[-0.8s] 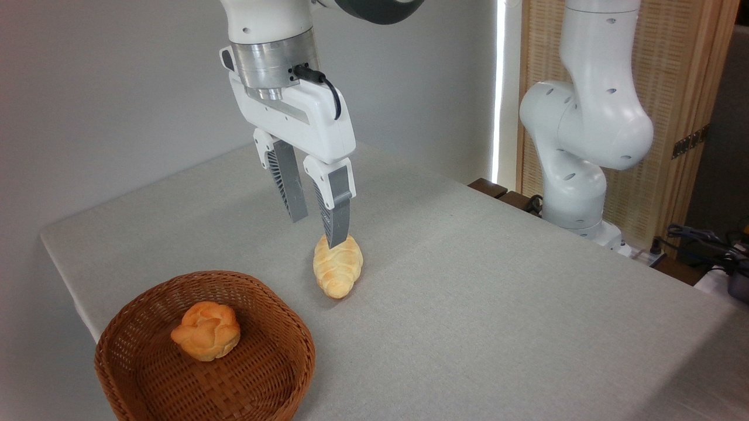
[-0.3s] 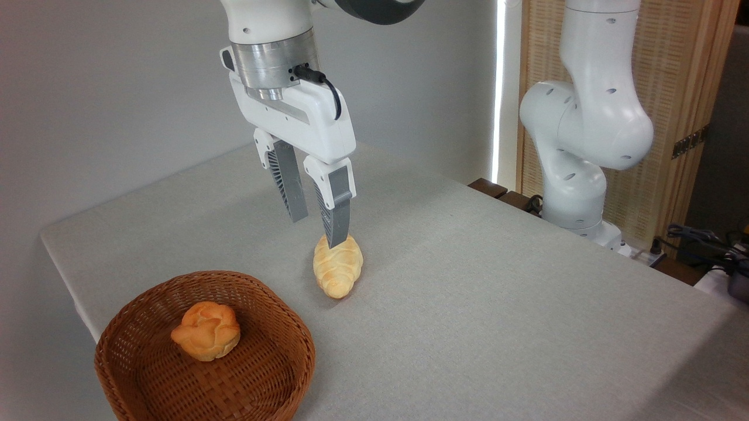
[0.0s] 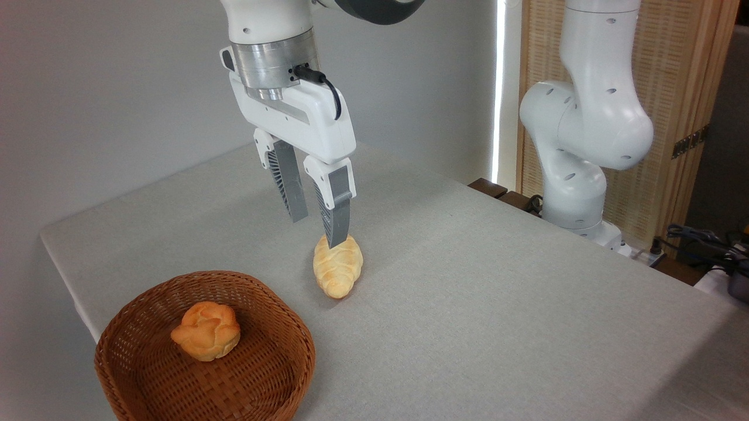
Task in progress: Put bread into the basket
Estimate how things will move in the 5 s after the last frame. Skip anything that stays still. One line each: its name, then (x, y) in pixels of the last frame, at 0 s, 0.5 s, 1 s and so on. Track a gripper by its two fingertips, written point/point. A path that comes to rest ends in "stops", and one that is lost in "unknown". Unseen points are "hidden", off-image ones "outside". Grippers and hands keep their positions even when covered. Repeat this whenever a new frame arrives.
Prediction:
robot gripper: (300, 219)/(337, 244) (305, 223)/(343, 249) (330, 234)/(367, 251) (321, 242)/(363, 255) (312, 250)/(358, 258) (307, 257)/(356, 262) (312, 259)/(359, 265) (315, 261)/(361, 267) (312, 263)/(358, 269) stops

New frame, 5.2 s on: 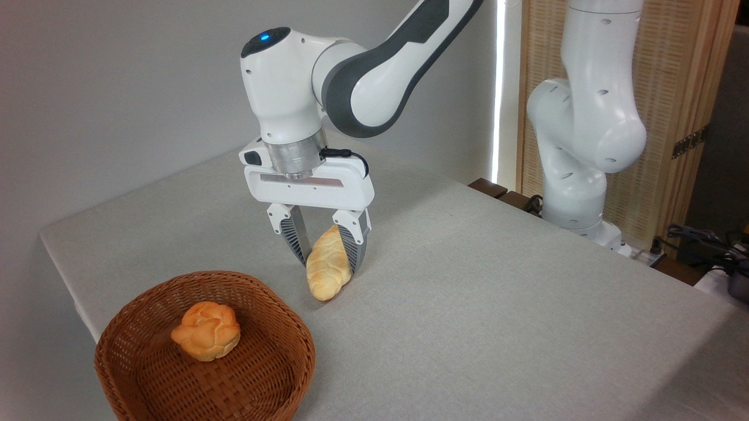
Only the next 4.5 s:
long pale croissant bread: (330, 263) (324, 263) (304, 255) (268, 247) (218, 249) (209, 280) (235, 334) (238, 339) stops
robot gripper: (308, 267)/(355, 274) (305, 261)/(341, 268) (285, 252)/(321, 260) (248, 243)/(288, 254) (193, 244)/(242, 257) (165, 249)/(223, 262) (158, 249)/(228, 265) (195, 246)/(254, 265) (238, 242)/(283, 265) (281, 238)/(312, 265)

